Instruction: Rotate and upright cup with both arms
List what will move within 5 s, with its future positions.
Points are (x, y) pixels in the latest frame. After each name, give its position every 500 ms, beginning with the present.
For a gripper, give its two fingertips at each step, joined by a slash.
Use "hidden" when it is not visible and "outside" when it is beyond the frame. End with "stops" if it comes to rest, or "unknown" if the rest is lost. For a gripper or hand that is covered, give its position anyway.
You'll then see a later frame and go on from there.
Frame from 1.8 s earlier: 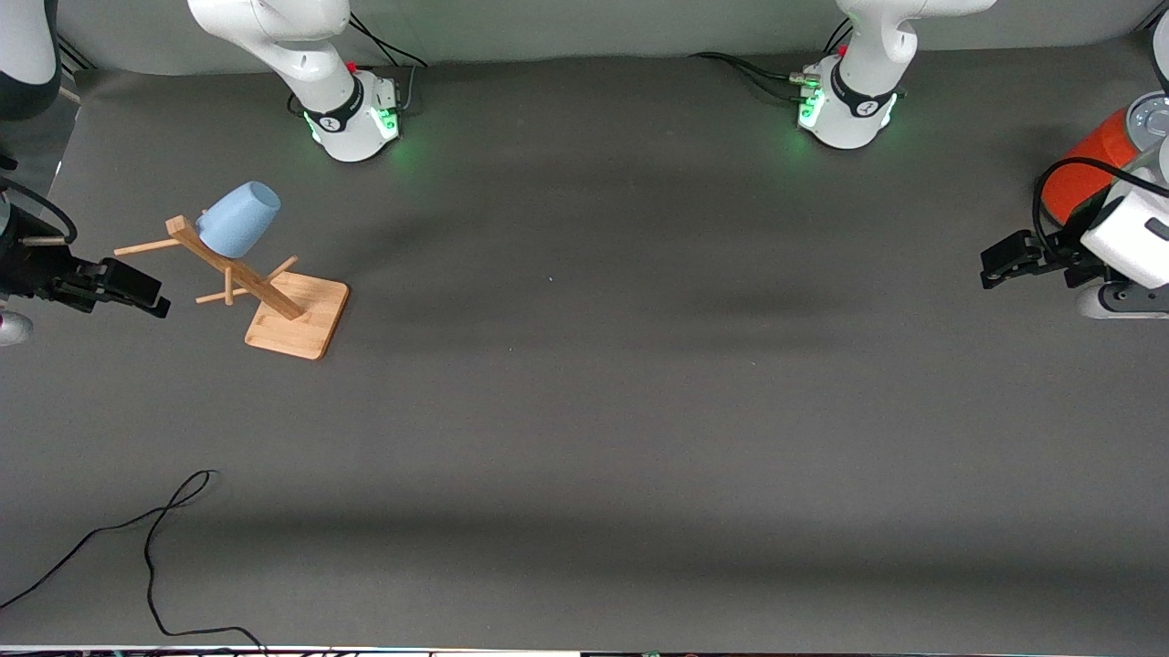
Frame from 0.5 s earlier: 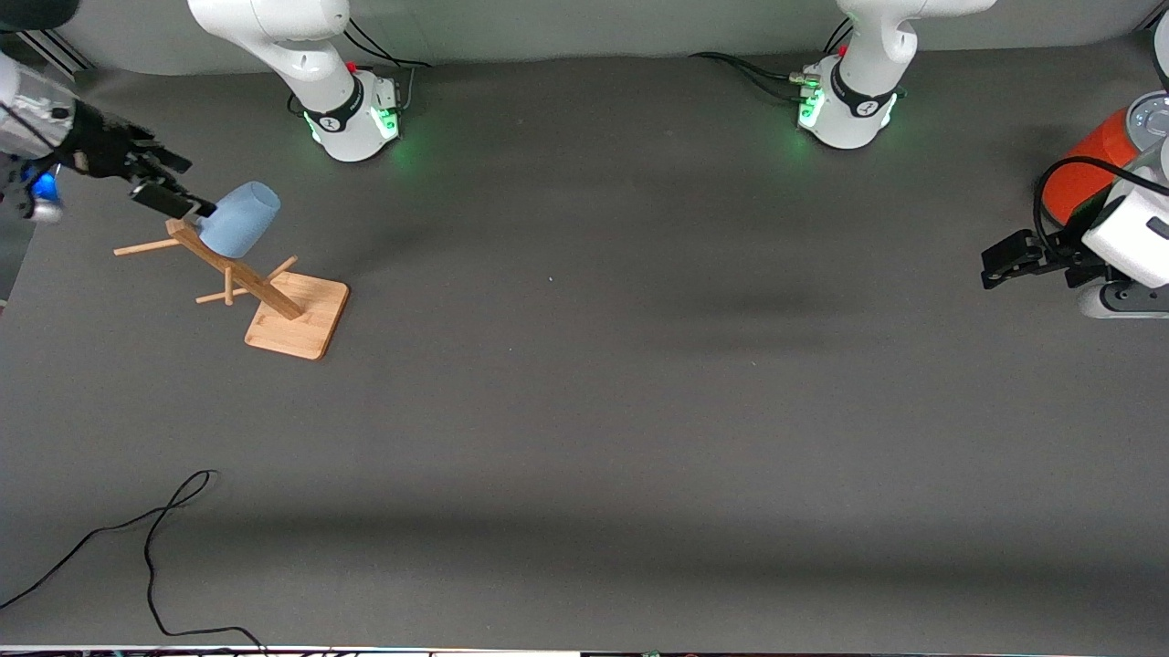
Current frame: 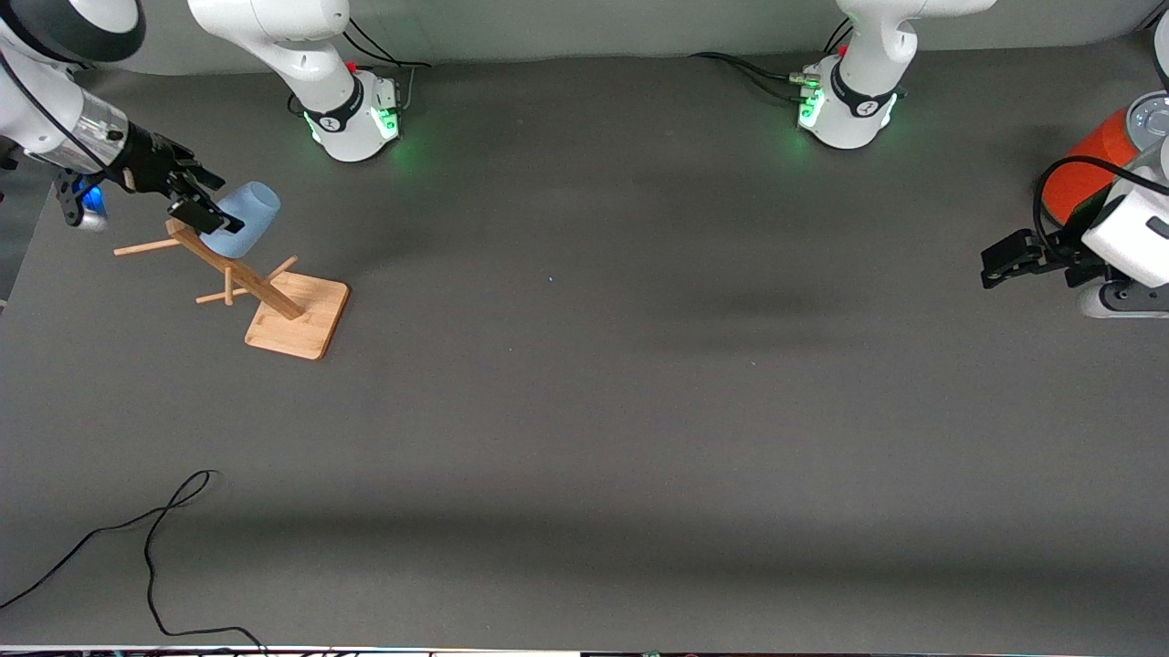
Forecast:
light blue cup: (239, 219) (243, 222) (248, 215) (241, 187) (333, 179) (425, 210) (516, 241) (584, 265) (597, 279) (609, 293) (623, 306)
robot's left gripper: (988, 281)/(1065, 280) (991, 275)/(1070, 274) (990, 272)/(1068, 272) (989, 272)/(1068, 272) (988, 272)/(1067, 272) (988, 272)/(1067, 272) (988, 272)/(1067, 272) (988, 272)/(1067, 272) (988, 273)/(1067, 272) (988, 273)/(1067, 272) (949, 266)/(1025, 259)
robot's right gripper: (222, 187)/(240, 227) (247, 211)/(262, 246) (256, 209)/(268, 241) (256, 177)/(263, 213) (348, 172)/(353, 209) (493, 234)/(503, 271) (556, 257)/(570, 289) (579, 254)/(592, 285) (585, 255)/(598, 292) (587, 255)/(606, 296) (494, 288)/(529, 329)

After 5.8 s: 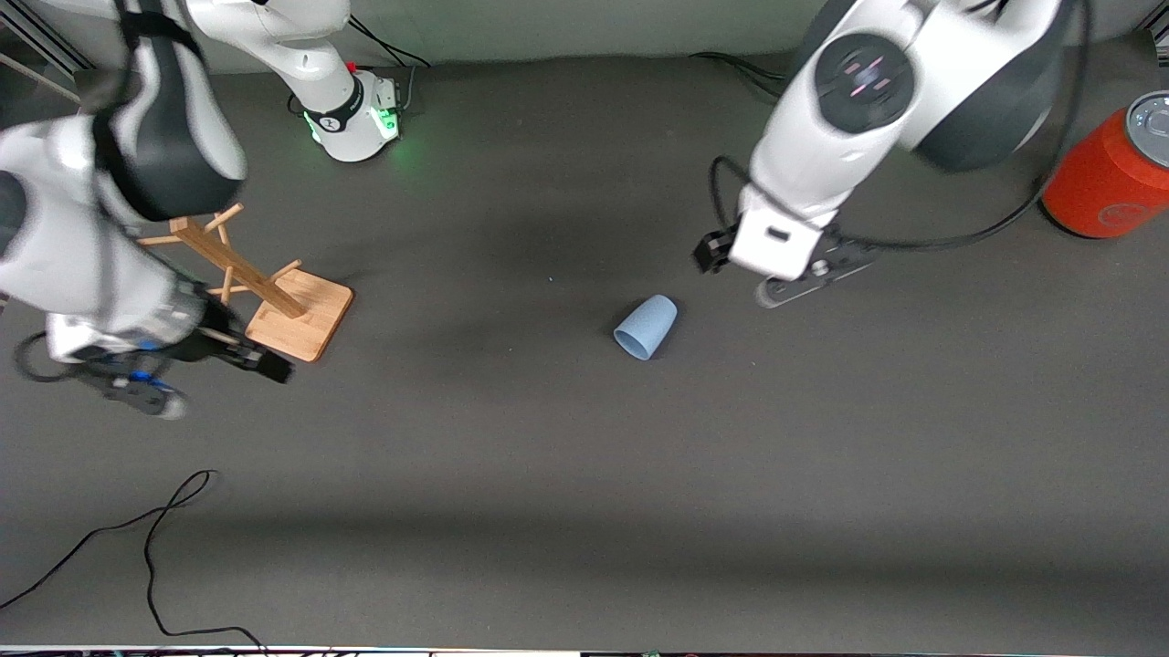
light blue cup: (645, 327) (659, 339) hidden hidden hidden hidden hidden (648, 337) (642, 295) (637, 290) (625, 313)
robot's left gripper: (716, 267)/(777, 240) (646, 317)/(688, 274) (657, 345)/(694, 305) (671, 361)/(704, 324) (675, 367)/(706, 330) (688, 350)/(701, 334) (693, 343)/(695, 340) (669, 323)/(673, 320) (664, 281)/(668, 279) (652, 287)/(655, 286) (641, 308)/(644, 306)
robot's right gripper: (231, 350)/(285, 375) (110, 339)/(172, 340) (109, 337)/(171, 335) (152, 333)/(211, 339) (168, 328)/(227, 334) (158, 311)/(217, 317) (160, 310)/(220, 316) (160, 309)/(221, 313) (157, 309)/(218, 315) (167, 309)/(229, 313) (168, 309)/(230, 313)

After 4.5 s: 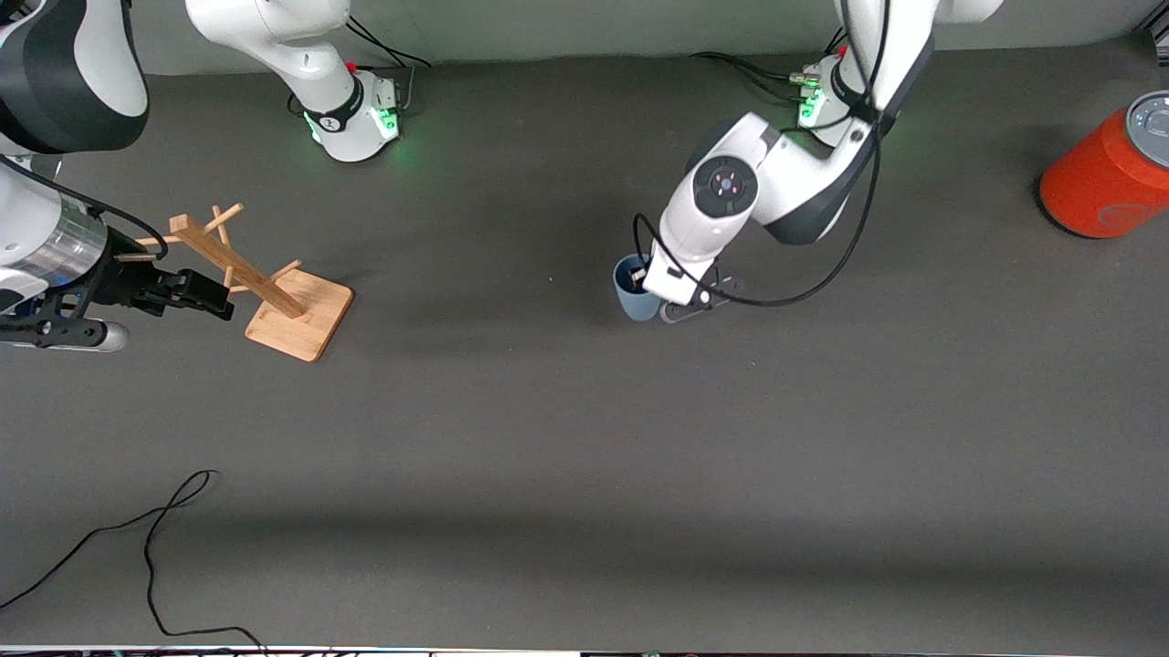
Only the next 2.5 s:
light blue cup: (637, 288) (625, 313) stops
robot's left gripper: (653, 285)/(657, 283) (641, 308)/(644, 306) (631, 312)/(651, 303) (626, 294)/(675, 276) (733, 247)/(794, 226) (887, 264)/(954, 251)

